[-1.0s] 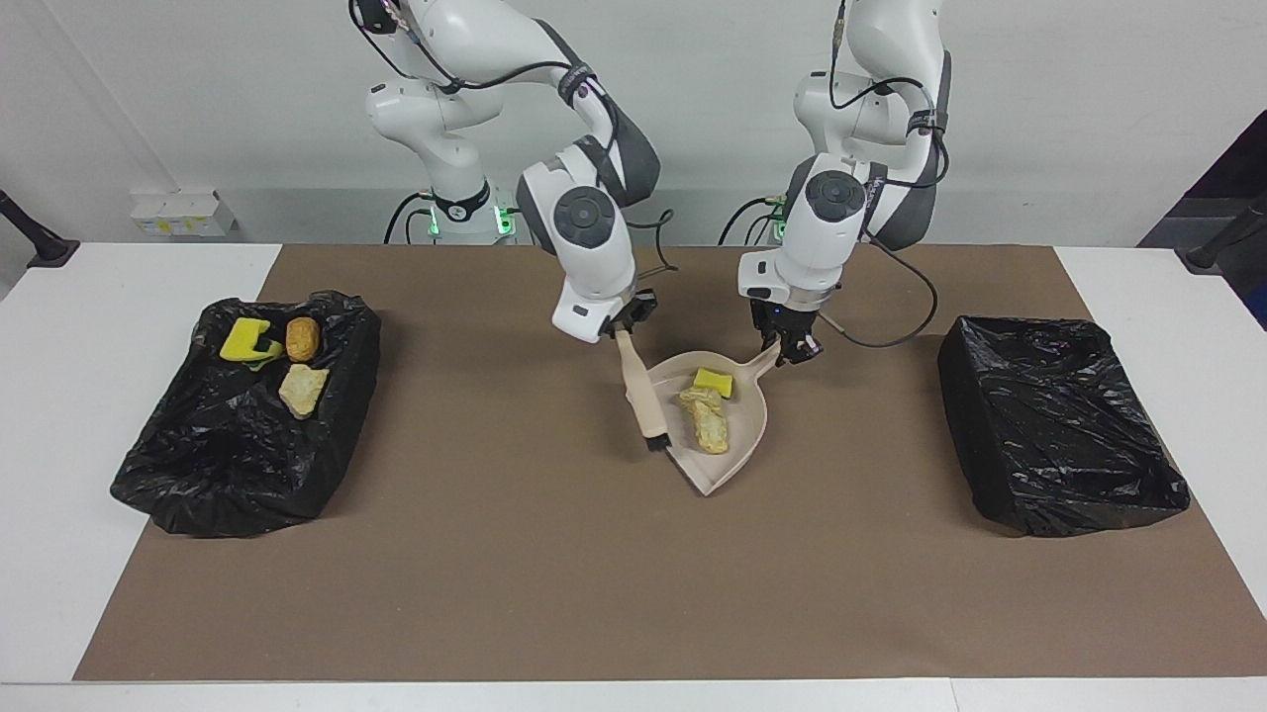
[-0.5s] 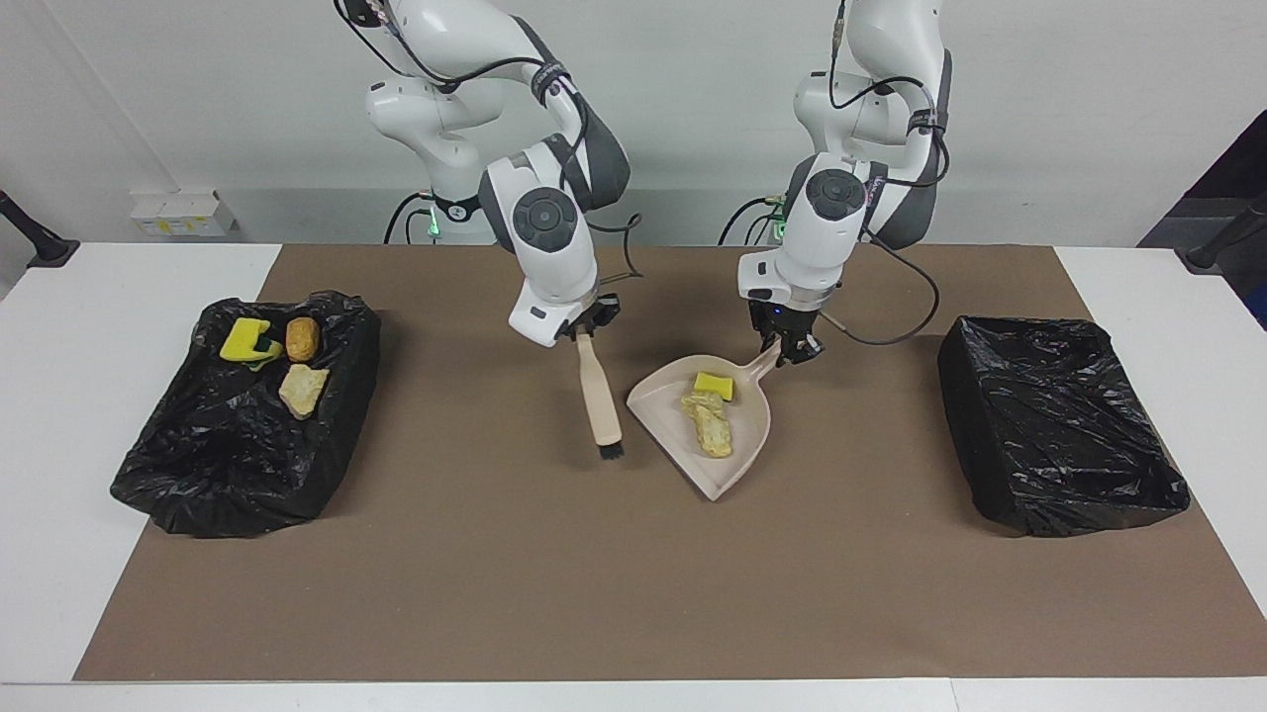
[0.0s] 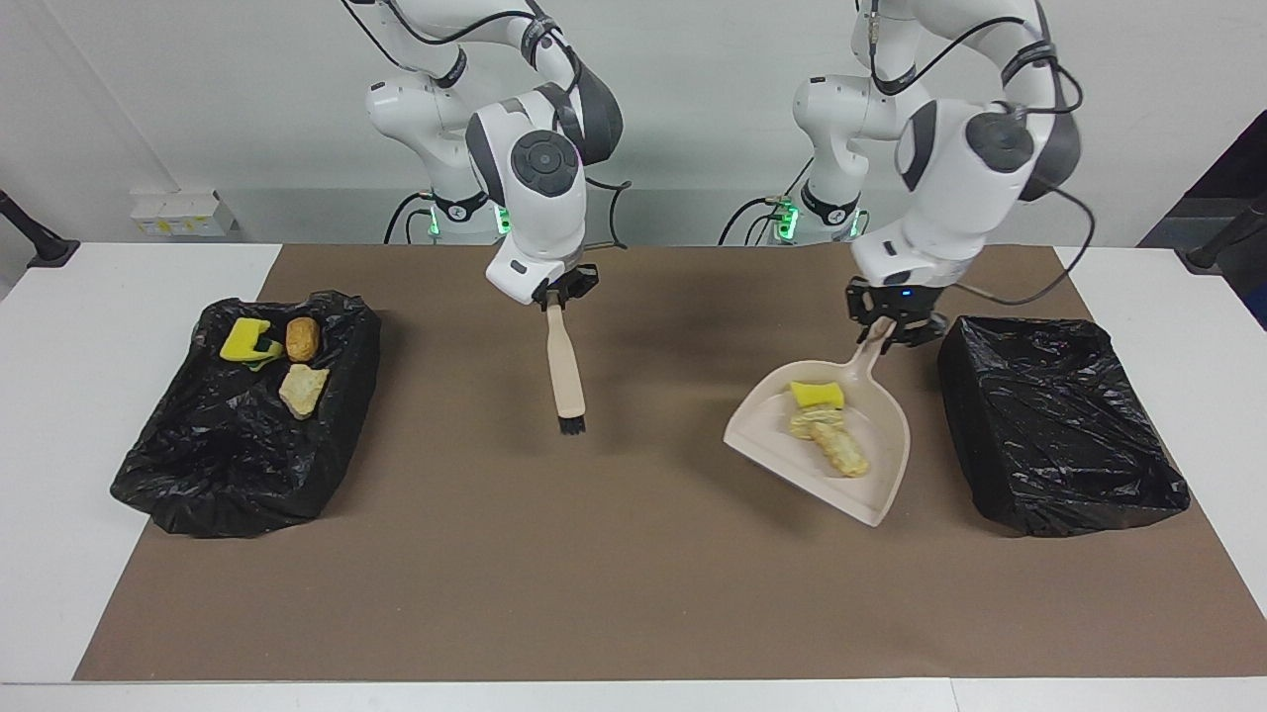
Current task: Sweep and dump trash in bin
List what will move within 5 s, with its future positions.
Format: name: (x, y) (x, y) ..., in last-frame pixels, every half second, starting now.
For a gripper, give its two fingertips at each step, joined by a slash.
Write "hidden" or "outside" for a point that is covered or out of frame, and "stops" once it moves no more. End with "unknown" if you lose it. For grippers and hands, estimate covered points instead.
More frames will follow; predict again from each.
beige dustpan: (826, 429) (936, 416) (1028, 391) (1126, 369) (1146, 362) (1161, 371) (1168, 371) (1169, 368) (1060, 397) (950, 422) (837, 445)
beige hand brush: (564, 366) (591, 358) (638, 330) (665, 314) stops
yellow sponge piece: (816, 394) (920, 378) (1008, 355) (1088, 343) (1079, 342) (1061, 367) (1054, 386) (1053, 399) (1068, 436) (1077, 457) (1077, 457)
small pale food scrap: (816, 421) (922, 408) (1018, 381) (1067, 368) (1020, 348) (1004, 342) stops
long pale food scrap: (839, 449) (948, 435) (1034, 414) (1086, 402) (1042, 386) (1026, 382) (1026, 382) (1026, 382) hidden (1026, 382) (1026, 382)
robot's left gripper: (859, 342)/(877, 351) (1000, 315)/(1020, 325) (1122, 278)/(1145, 285) (1208, 270)/(1234, 280) (1237, 269)/(1259, 283) (1265, 280)/outside (1253, 279)/outside (1238, 259)/(1264, 271) (1099, 294)/(1126, 303) (916, 329)/(940, 335) (747, 371)/(768, 374)
robot's right gripper: (544, 308)/(559, 306) (586, 293)/(601, 292) (653, 275)/(666, 275) (651, 277)/(683, 276) (633, 271)/(684, 273) (569, 289)/(626, 292) (493, 306)/(555, 303) (386, 307)/(454, 303) (301, 289)/(372, 288) (289, 274)/(361, 274) (284, 273)/(357, 269)

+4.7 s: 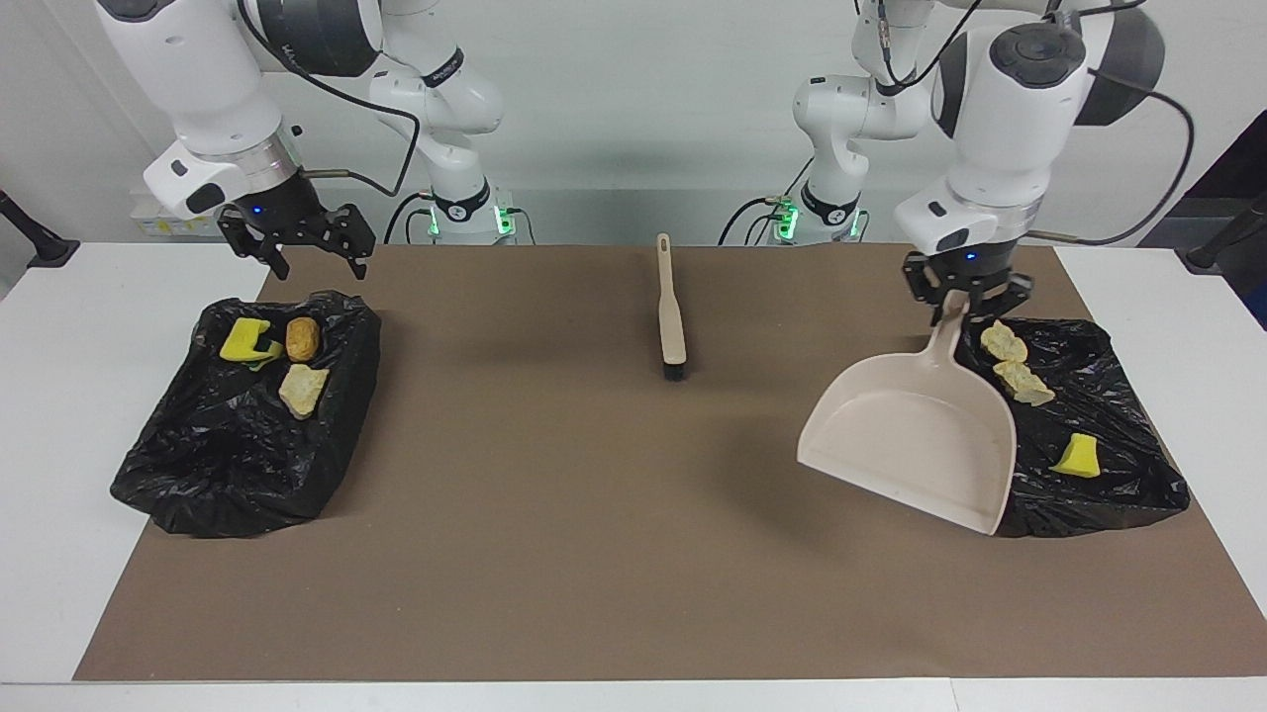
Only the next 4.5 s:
beige dustpan: (917, 427) (762, 462) (691, 485) (655, 477) (661, 472) stops
robot's left gripper: (838, 350)/(860, 354) (704, 396)/(723, 399) (673, 398)/(691, 402) (659, 392)/(677, 395) (656, 392)/(682, 393) (721, 391)/(775, 384) (842, 386)/(897, 381) (939, 349)/(998, 350) (987, 282)/(1054, 282) (999, 240)/(1071, 240)
robot's right gripper: (291, 275)/(363, 273) (280, 270)/(353, 265) (267, 244)/(341, 242) stops

